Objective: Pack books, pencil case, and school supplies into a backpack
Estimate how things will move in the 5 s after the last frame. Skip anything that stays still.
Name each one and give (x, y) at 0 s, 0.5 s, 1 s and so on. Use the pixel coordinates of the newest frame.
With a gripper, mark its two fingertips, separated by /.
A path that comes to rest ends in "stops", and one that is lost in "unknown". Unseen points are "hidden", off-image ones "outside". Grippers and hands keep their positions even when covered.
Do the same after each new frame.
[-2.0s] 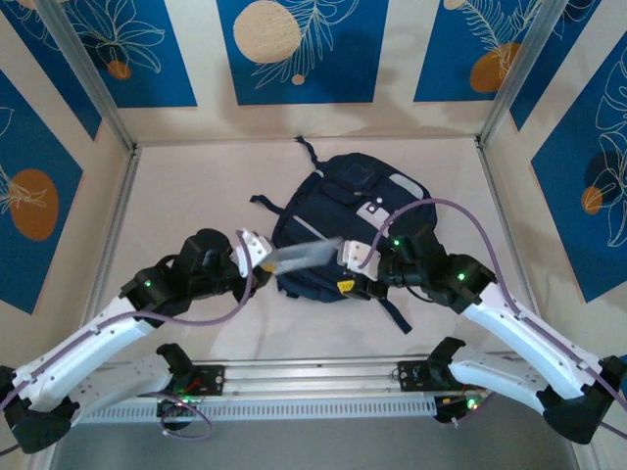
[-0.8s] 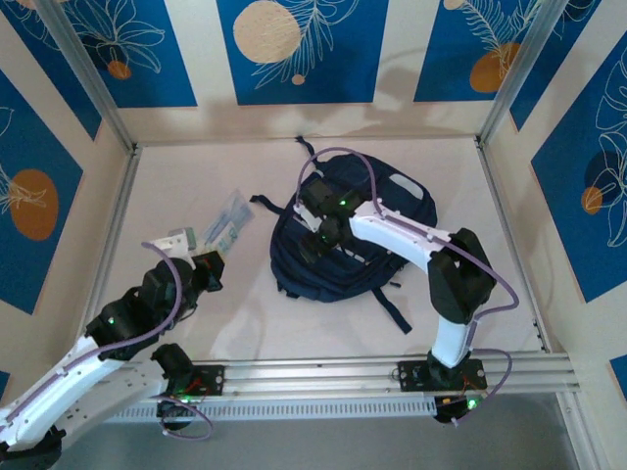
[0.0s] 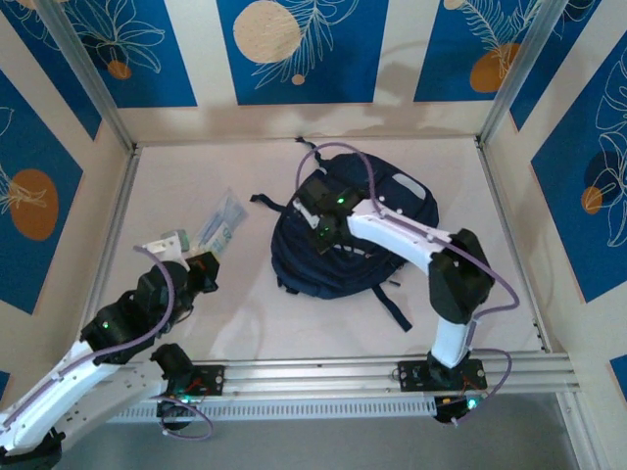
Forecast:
navy blue backpack: (351, 226) (351, 223) (354, 222) (353, 223) (350, 225) (348, 224) (349, 226) (350, 228) (353, 234) (357, 236) (359, 236)
clear plastic pencil case: (218, 225) (234, 227) (299, 227) hidden hidden hidden hidden hidden hidden hidden hidden
robot's left gripper: (212, 251)/(213, 251) (227, 250)/(228, 250) (291, 236)/(291, 235) (314, 230)/(314, 230) (345, 211)/(346, 210) (367, 212)/(370, 204) (343, 227)/(348, 213) (303, 234)/(314, 224) (270, 257)/(288, 250) (276, 271)/(294, 267) (295, 280)/(313, 278)
robot's right gripper: (330, 230)/(330, 230) (354, 196)/(354, 196) (352, 192)/(352, 192) (347, 194)/(347, 195) (340, 197)/(341, 197) (332, 197)/(332, 197) (340, 199)/(340, 199) (354, 199)/(354, 200) (334, 220)/(338, 222) (362, 223)/(373, 227) (374, 258)/(387, 261)

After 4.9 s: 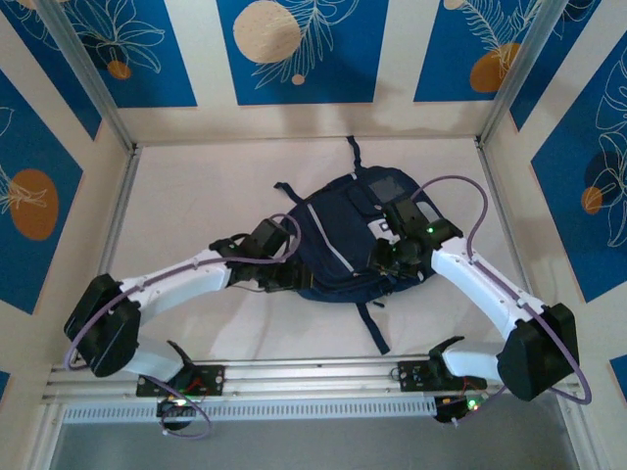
navy blue backpack: (359, 236) (359, 236) (360, 236) (357, 231) (352, 227) stops
robot's left gripper: (293, 284)/(310, 282) (286, 271)/(302, 267) (279, 277)/(296, 273) (277, 277)/(294, 274) (291, 275)/(310, 275) (316, 281)/(334, 282) (324, 271)/(339, 274) (333, 269)/(346, 274) (335, 268)/(335, 268) (330, 273)/(330, 273) (321, 275)/(321, 275)
robot's right gripper: (383, 257)/(395, 261) (348, 252)/(364, 253) (334, 256)/(346, 255) (342, 252)/(342, 252) (328, 218)/(328, 218) (327, 203)/(327, 204) (326, 203)/(326, 204) (326, 204)/(326, 205) (332, 206)/(332, 206) stops

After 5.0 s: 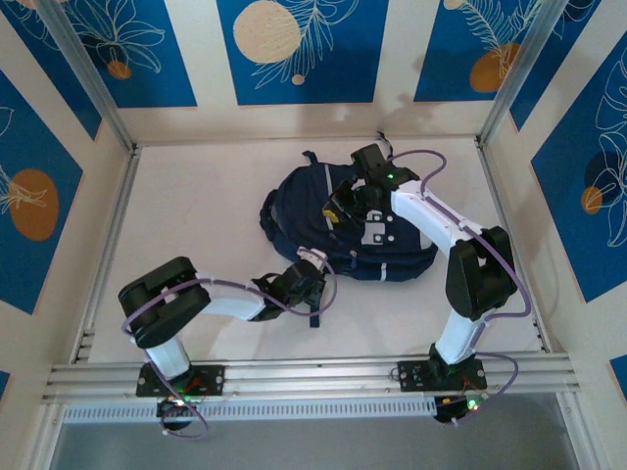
robot's left gripper: (320, 275)/(320, 275) (313, 276)/(313, 276) (304, 274)/(304, 274) (296, 275)/(296, 275) (294, 280)/(294, 280) (302, 289)/(302, 289) (314, 297)/(314, 297) (315, 299)/(315, 299) (323, 298)/(323, 298) (333, 305)/(334, 305) (335, 307)/(335, 307)
robot's right gripper: (335, 209)/(335, 209) (333, 210)/(334, 210) (331, 213)/(331, 213) (326, 216)/(327, 217) (319, 222)/(339, 224) (382, 256)/(395, 273) (393, 271)/(398, 288) (400, 265)/(400, 267) (402, 247)/(408, 261) (379, 275)/(385, 294) (376, 276)/(377, 279)

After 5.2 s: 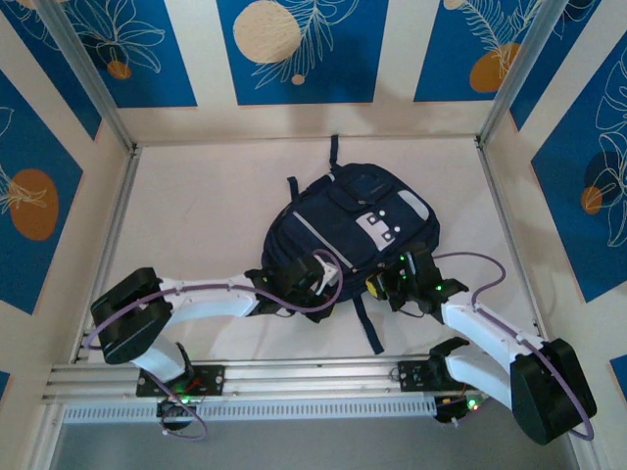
navy blue backpack: (350, 233) (350, 233) (350, 233) (348, 232) (344, 230) (338, 228) stops
robot's left gripper: (335, 307)/(335, 307) (325, 306)/(326, 307) (319, 307)/(319, 307) (317, 306)/(317, 306) (324, 301)/(324, 301) (326, 303)/(326, 303) (328, 302)/(328, 302) (324, 301)/(324, 301) (318, 302)/(318, 302) (315, 304)/(315, 304) (320, 304)/(321, 304)
robot's right gripper: (377, 277)/(377, 277) (379, 278)/(379, 279) (381, 279)/(381, 280) (381, 276)/(381, 276) (377, 249)/(387, 262) (364, 273)/(379, 299) (358, 274)/(361, 280) (360, 274)/(360, 274) (366, 275)/(367, 276) (371, 264)/(381, 282) (364, 276)/(369, 292)

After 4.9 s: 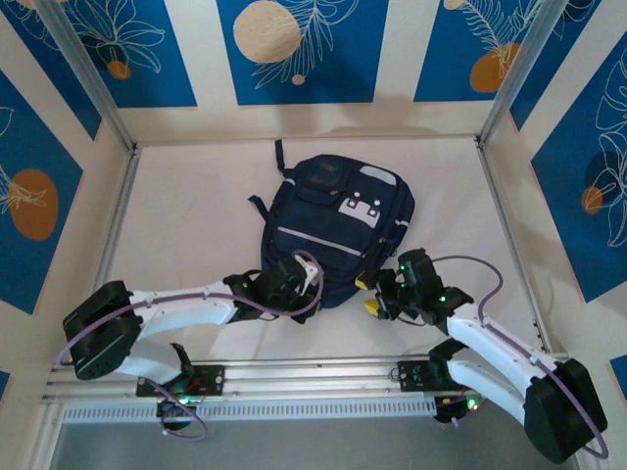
robot's left gripper: (319, 304)/(319, 304) (326, 306)/(326, 306) (337, 301)/(337, 301) (352, 302)/(352, 302) (353, 302)/(353, 302) (344, 301)/(344, 301) (340, 303)/(340, 303) (326, 302)/(326, 302) (311, 302)/(311, 302) (306, 306)/(307, 306) (331, 304)/(331, 304)
robot's right gripper: (365, 275)/(372, 293) (363, 279)/(363, 279) (374, 271)/(374, 271) (373, 264)/(380, 279) (369, 274)/(371, 278) (369, 277)/(369, 277) (368, 277)/(369, 277) (368, 277)/(369, 277) (369, 279)/(369, 279) (370, 281)/(370, 281) (378, 258)/(384, 265)

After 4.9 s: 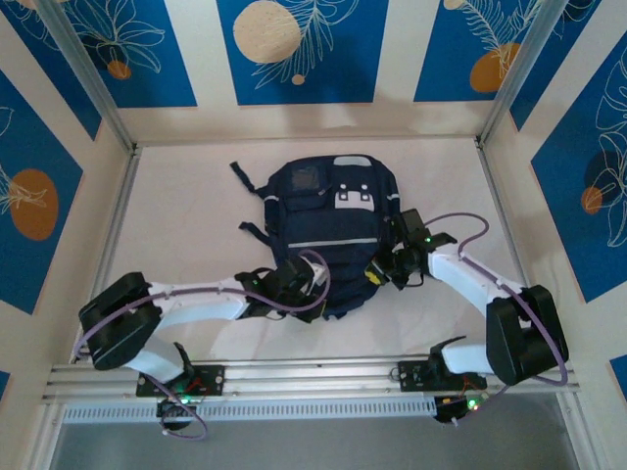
robot's left gripper: (324, 308)/(324, 308) (341, 300)/(341, 300) (346, 300)/(346, 300) (349, 300)/(349, 300) (341, 299)/(341, 299) (325, 294)/(325, 294) (319, 294)/(319, 294) (352, 295)/(352, 295) stops
robot's right gripper: (377, 270)/(377, 270) (383, 244)/(394, 260) (369, 265)/(380, 281) (370, 276)/(378, 288) (373, 278)/(373, 278) (373, 276)/(373, 276) (382, 272)/(383, 272) (394, 250)/(405, 261) (389, 264)/(401, 281) (381, 262)/(390, 275) (379, 274)/(388, 287)

